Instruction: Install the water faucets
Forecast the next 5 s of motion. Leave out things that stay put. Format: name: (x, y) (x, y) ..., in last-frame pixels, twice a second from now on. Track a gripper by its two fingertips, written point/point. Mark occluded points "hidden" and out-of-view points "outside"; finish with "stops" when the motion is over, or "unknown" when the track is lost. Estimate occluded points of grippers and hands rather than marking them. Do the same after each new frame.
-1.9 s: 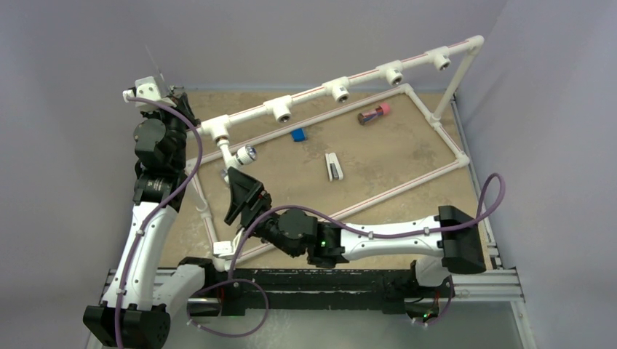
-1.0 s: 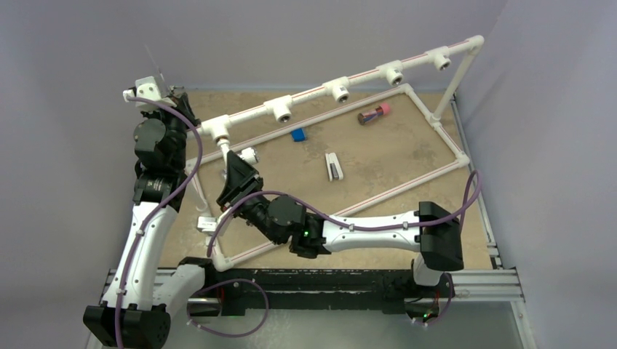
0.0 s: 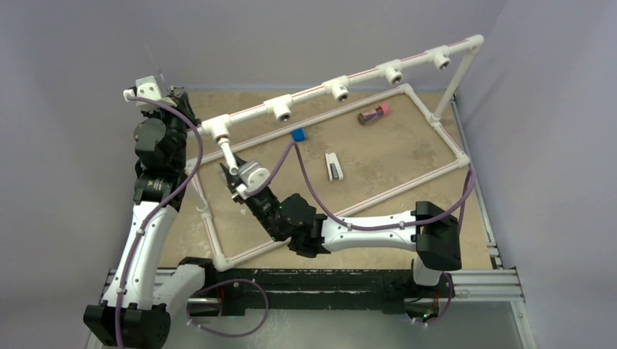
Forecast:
robot's right gripper: (220, 164)/(228, 158) (222, 164)/(228, 162) (229, 162)/(234, 164) (246, 162)/(257, 161) (244, 158)/(270, 133) (243, 185)/(246, 158) (244, 178)/(233, 165) (231, 175)/(219, 165) (228, 165)/(224, 161) (224, 163)/(226, 157) (225, 161)/(232, 155)

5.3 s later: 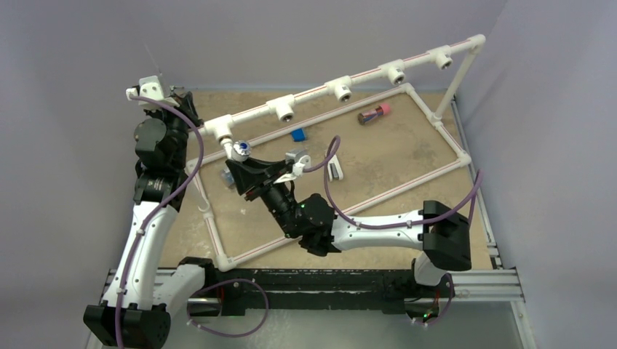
white faucet with chrome knob: (235, 155) (238, 157) (239, 158) (239, 158) (239, 158) (239, 158) (239, 158) (239, 159) (237, 160) (229, 161) (223, 161)
robot's right gripper: (229, 159)/(236, 156) (231, 158)/(236, 158) (240, 165)/(250, 164) (252, 169)/(272, 153) (250, 168)/(270, 135) (239, 186)/(232, 166) (230, 180)/(218, 167) (233, 160)/(230, 153) (227, 159)/(230, 154) (217, 162)/(225, 157) (216, 160)/(222, 159)

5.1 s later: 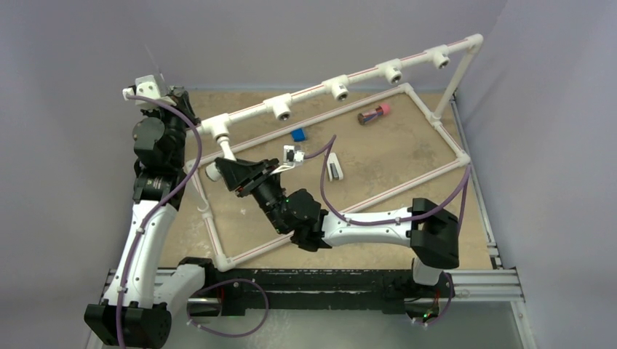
robot's right gripper: (216, 160)/(222, 159) (213, 166)/(221, 165) (235, 166)/(250, 157) (238, 154)/(263, 126) (247, 180)/(246, 158) (246, 178)/(235, 166) (234, 178)/(221, 168) (229, 167)/(220, 160) (224, 159)/(224, 155) (221, 161)/(228, 156) (222, 160)/(228, 158)

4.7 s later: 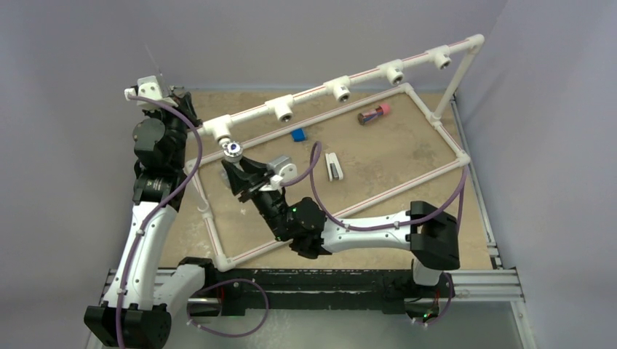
robot's right gripper: (222, 162)/(229, 158) (222, 157)/(226, 157) (226, 181)/(239, 175) (244, 182)/(266, 159) (255, 181)/(266, 156) (240, 176)/(234, 166) (227, 168)/(222, 161) (226, 163)/(226, 160) (221, 163)/(226, 156) (219, 164)/(226, 160) (220, 165)/(222, 166)

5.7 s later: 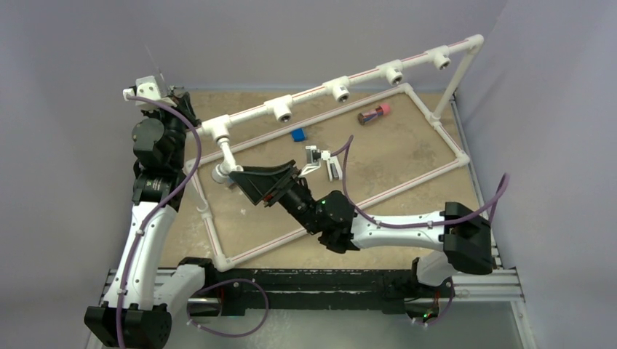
robot's right gripper: (231, 174)/(239, 169) (231, 160)/(252, 136) (229, 179)/(237, 147) (238, 190)/(227, 173) (234, 181)/(219, 169) (229, 161)/(223, 154) (225, 159)/(226, 154) (218, 163)/(225, 157) (215, 162)/(220, 161) (207, 178)/(214, 174) (222, 189)/(236, 176)

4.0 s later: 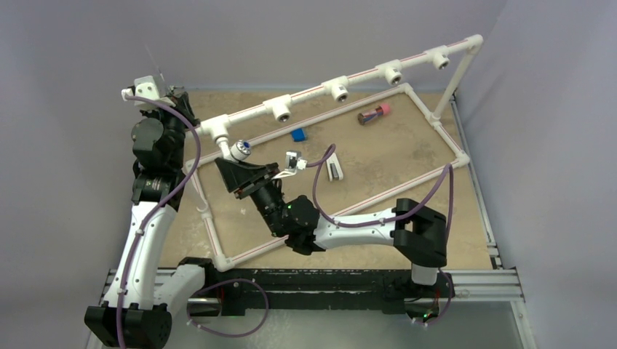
robot's right gripper: (215, 162)/(219, 161) (207, 180)/(214, 176) (223, 189)/(238, 175) (231, 185)/(250, 156) (239, 188)/(237, 172) (230, 172)/(224, 161) (228, 158)/(226, 155) (226, 158)/(229, 153) (214, 169)/(227, 156) (212, 164)/(212, 164) (235, 154)/(248, 143)

